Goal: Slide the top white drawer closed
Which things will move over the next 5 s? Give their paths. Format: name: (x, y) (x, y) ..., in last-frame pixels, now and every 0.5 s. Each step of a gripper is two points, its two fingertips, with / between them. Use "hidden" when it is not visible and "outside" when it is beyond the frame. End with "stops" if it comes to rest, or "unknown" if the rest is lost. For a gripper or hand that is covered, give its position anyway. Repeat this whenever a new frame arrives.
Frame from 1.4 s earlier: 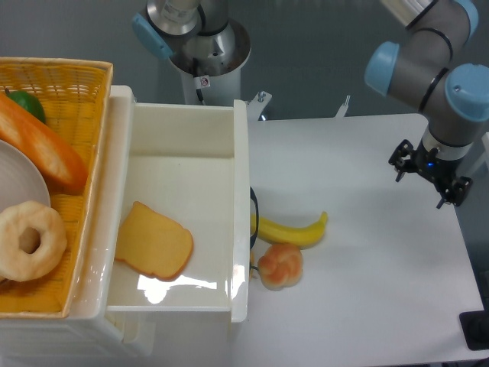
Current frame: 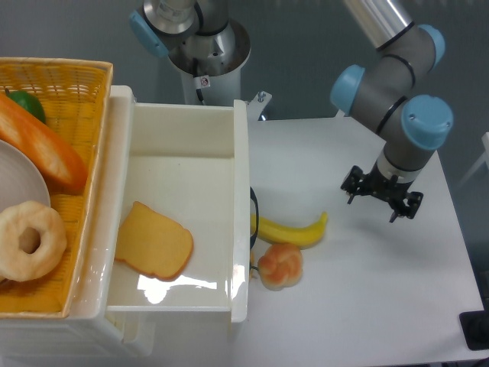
white drawer with black handle: (182, 210) (182, 210) (182, 210) (182, 210) (182, 210) (180, 210) (168, 209) (156, 211) (144, 212) (135, 213) (131, 213)
slice of toast: (154, 241) (154, 241) (154, 241) (154, 241) (154, 241) (152, 241) (141, 240) hidden hidden hidden hidden
gripper: (392, 215)/(354, 199) (367, 227)/(326, 220) (324, 235)/(321, 234) (282, 223)/(282, 223) (271, 223)/(271, 223) (259, 219)/(259, 219) (247, 217)/(247, 217) (229, 217)/(229, 217) (204, 217)/(204, 217) (172, 215)/(172, 215) (166, 219)/(166, 219)

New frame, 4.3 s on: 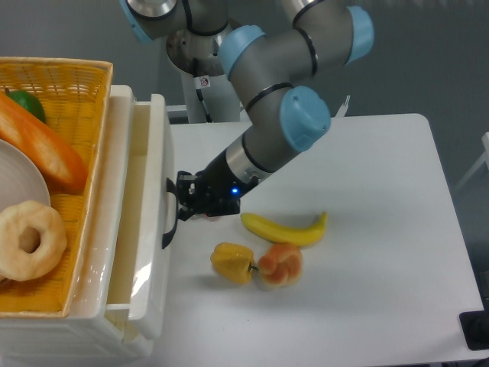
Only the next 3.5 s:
white drawer with black handle: (138, 213) (133, 213) (128, 213) (126, 213) stops
gripper: (183, 215)/(183, 215) (166, 218)/(166, 218) (168, 218)/(168, 218) (165, 218)/(164, 218) (166, 222)/(161, 220) (261, 220)/(217, 208) (363, 203)/(319, 200) (399, 196)/(356, 180)

